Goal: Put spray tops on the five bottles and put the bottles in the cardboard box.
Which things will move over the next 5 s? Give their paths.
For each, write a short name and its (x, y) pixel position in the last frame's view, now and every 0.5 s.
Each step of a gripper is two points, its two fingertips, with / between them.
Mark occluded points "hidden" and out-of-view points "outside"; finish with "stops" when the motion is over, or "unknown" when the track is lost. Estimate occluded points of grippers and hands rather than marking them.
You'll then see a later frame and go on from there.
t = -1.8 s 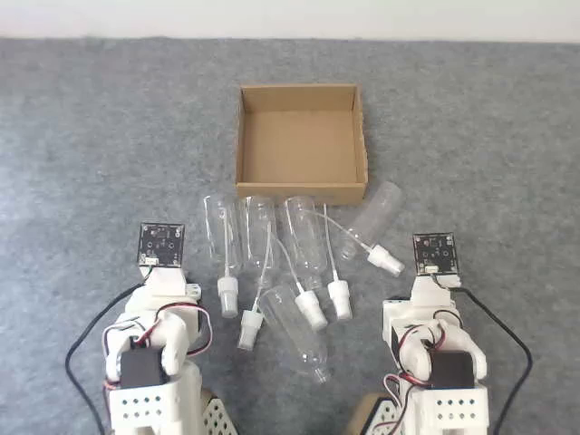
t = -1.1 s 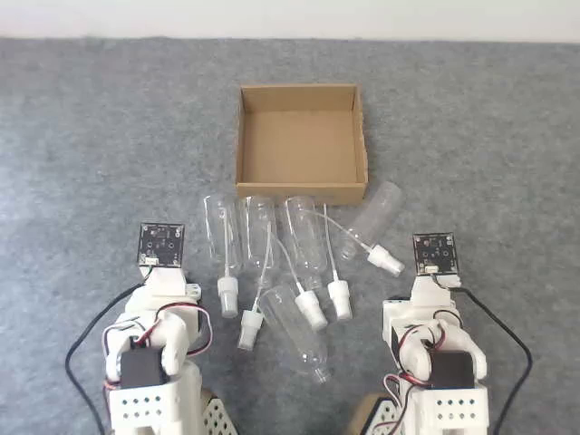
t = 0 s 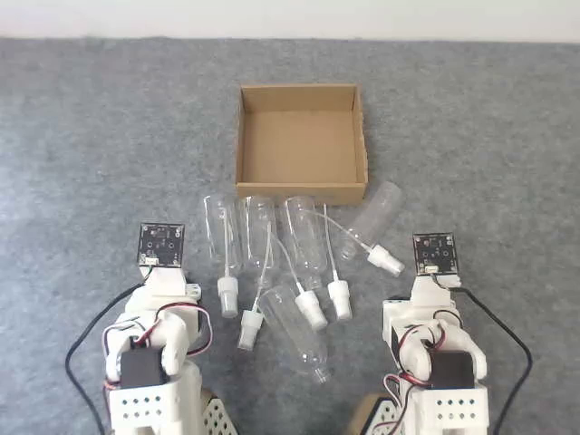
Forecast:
right gripper: (402, 298)/(419, 299) (402, 298)/(419, 299) (402, 298)/(419, 299) (402, 298)/(419, 299) (402, 298)/(419, 299) (407, 292)/(423, 293) (417, 278)/(432, 277) (428, 263)/(442, 262) (433, 257)/(447, 256) (437, 252)/(451, 250) (438, 247)/(454, 244)

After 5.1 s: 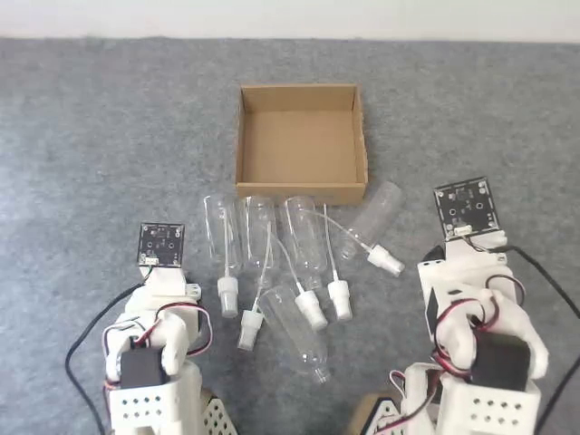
clear plastic bottle: (372, 220) (372, 220) (372, 220) (372, 220) (372, 220) (372, 220) (372, 220) (372, 221) (384, 227) (400, 233) (418, 239)
white spray top with tube: (364, 245) (364, 245) (364, 245) (364, 245) (364, 245) (364, 245) (364, 245) (361, 248) (357, 258) stops
right gripper: (439, 246)/(455, 243) (441, 240)/(459, 237) (425, 231)/(444, 227) (400, 214)/(420, 208) (387, 200)/(414, 199) (376, 200)/(407, 208) (372, 199)/(401, 215) (375, 198)/(400, 219) (390, 204)/(413, 228) (411, 213)/(431, 241) (435, 220)/(449, 252)

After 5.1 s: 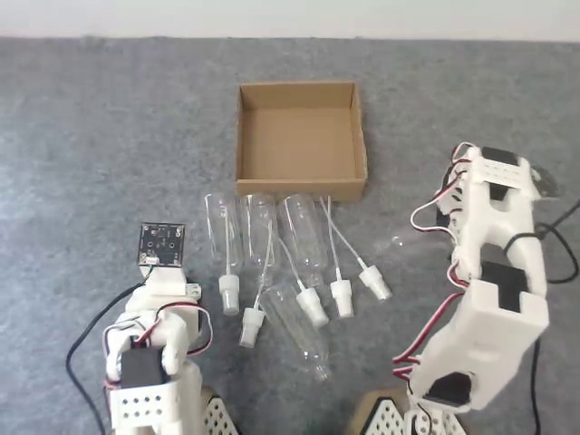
clear plastic bottle: (421, 240) (430, 239) (432, 252) stops
right gripper: (440, 221)/(452, 254) (456, 223)/(457, 258) (460, 223)/(480, 269) (465, 232)/(494, 265) (457, 229)/(492, 263) (450, 223)/(489, 250) (445, 222)/(483, 226) (430, 237)/(461, 216) (420, 259)/(441, 222) (415, 274)/(429, 232) (412, 281)/(422, 237)

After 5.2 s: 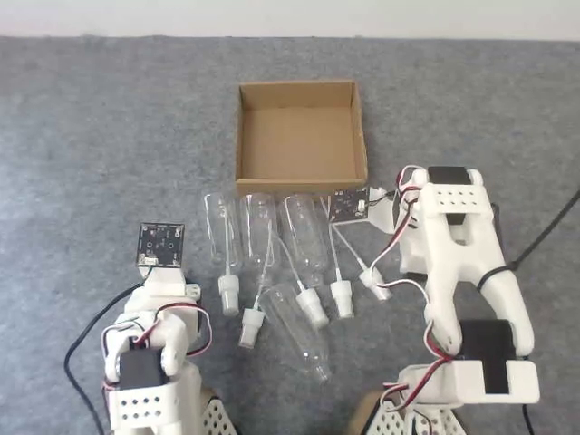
right gripper: (411, 281)/(420, 237) (413, 282)/(423, 238) (416, 275)/(433, 236) (411, 271)/(438, 236) (406, 275)/(426, 236) (406, 277)/(423, 237) (407, 286)/(419, 243) (401, 272)/(425, 237) (396, 257)/(430, 231) (397, 262)/(427, 232) (398, 267)/(424, 233)

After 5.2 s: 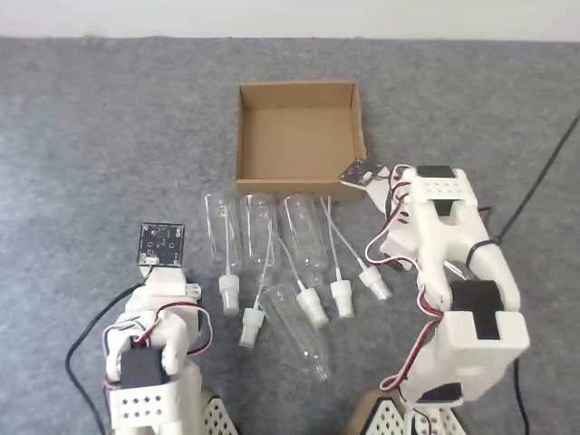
clear plastic bottle: (430, 253) (430, 250) (431, 247) (433, 244) (436, 240) (409, 237) (384, 233) (384, 236) (384, 239) (389, 236) (395, 233)
left gripper: (178, 292)/(185, 292) (178, 292)/(185, 292) (178, 292)/(185, 292) (178, 292)/(185, 292) (178, 292)/(185, 292) (178, 292)/(185, 292) (178, 292)/(185, 292) (178, 292)/(185, 292) (177, 287)/(189, 288) (174, 274)/(198, 277) (171, 262)/(207, 267)
right gripper: (399, 269)/(423, 233) (400, 267)/(424, 230) (400, 264)/(424, 228) (404, 258)/(428, 224) (407, 251)/(434, 219) (383, 242)/(412, 217) (360, 231)/(391, 214) (359, 226)/(393, 213) (358, 224)/(393, 215) (363, 219)/(399, 212) (368, 214)/(405, 210)

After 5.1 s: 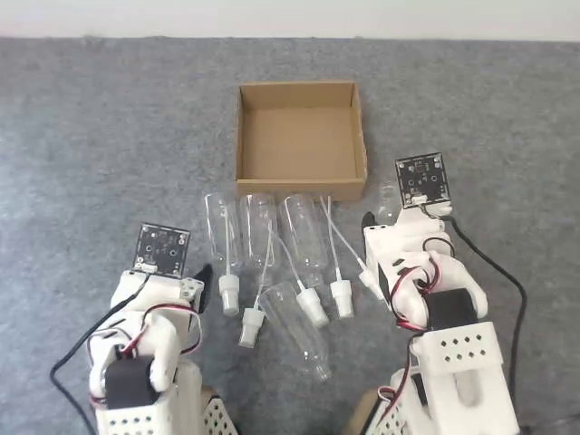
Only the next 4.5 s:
clear plastic bottle: (260, 240) (260, 240) (260, 240) (260, 240) (261, 239) (261, 238) (260, 237) (263, 238) (265, 257) (263, 256)
white spray top with tube: (256, 301) (256, 301) (256, 301) (255, 301) (253, 300) (223, 295) (193, 290) (160, 287) (116, 278) (122, 266)
left gripper: (170, 259)/(209, 265) (176, 261)/(215, 272) (210, 283)/(245, 302) (234, 301)/(263, 324) (237, 314)/(266, 335) (205, 308)/(228, 327) (173, 302)/(189, 318) (140, 300)/(151, 314) (97, 295)/(107, 308) (98, 282)/(105, 295)
right gripper: (369, 213)/(406, 209) (369, 213)/(406, 209) (371, 212)/(409, 208) (377, 209)/(414, 206) stops

